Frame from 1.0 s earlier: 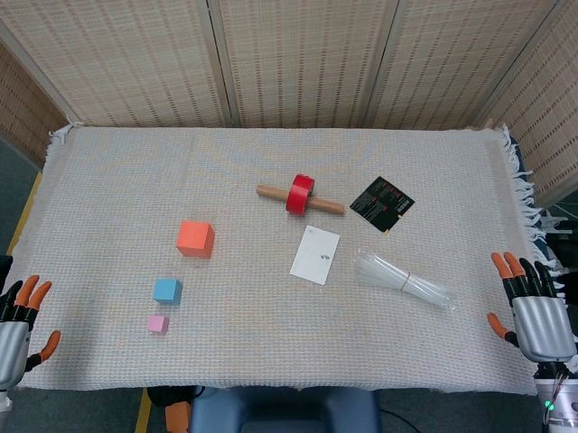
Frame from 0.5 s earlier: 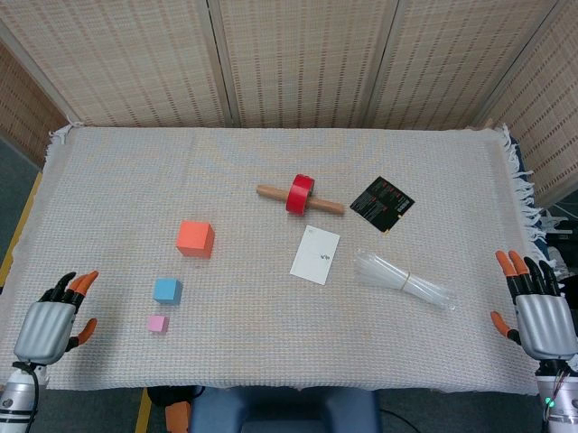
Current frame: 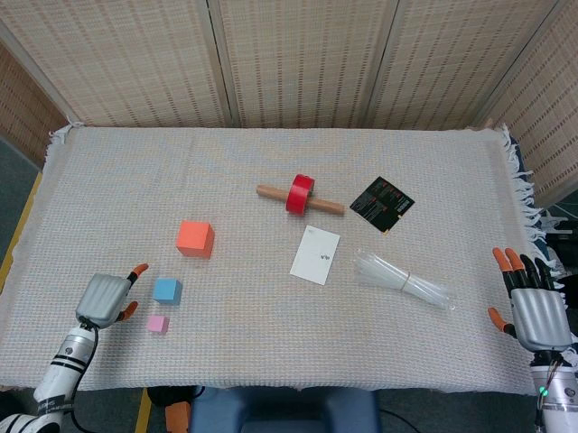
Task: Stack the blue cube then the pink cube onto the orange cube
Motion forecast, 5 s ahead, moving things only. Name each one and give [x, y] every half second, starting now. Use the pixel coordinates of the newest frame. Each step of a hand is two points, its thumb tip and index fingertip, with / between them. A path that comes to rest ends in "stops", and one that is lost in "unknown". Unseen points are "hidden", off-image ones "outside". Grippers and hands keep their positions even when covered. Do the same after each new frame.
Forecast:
blue cube: [167, 291] [167, 291] [171, 290] [168, 283] [161, 256] [182, 239] [186, 229] stops
left hand: [135, 303]/[146, 265] [150, 308]/[163, 273] [162, 303]/[172, 275] [160, 295]/[169, 269] [154, 269]/[161, 241] [174, 252]/[181, 224] [178, 242]/[187, 214] [179, 242]/[188, 214] [180, 243]/[189, 215] [180, 244]/[191, 208] [167, 269]/[180, 230]

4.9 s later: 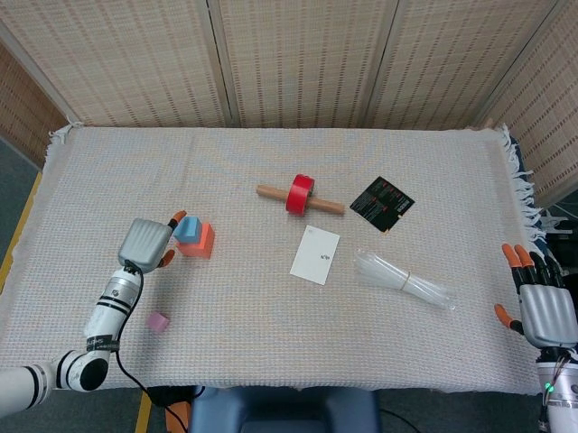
pink cube: [158, 322] [158, 322] [159, 323] [161, 320] [149, 283] [166, 249] [173, 229] [178, 224] [182, 224] stops
left hand: [172, 252]/[185, 213] [145, 339]/[159, 298] [152, 336]/[165, 307] [158, 330]/[164, 311] [148, 293]/[152, 274] [165, 258]/[171, 238] [173, 238]/[177, 219] [177, 232]/[182, 214] [181, 232]/[186, 214] [182, 230]/[187, 212] [184, 230]/[190, 211]
right hand: [497, 306]/[505, 245] [488, 311]/[492, 251] [491, 313]/[495, 253] [491, 314]/[497, 253] [491, 312]/[497, 250] [491, 309]/[497, 248] [492, 307]/[498, 247] stops

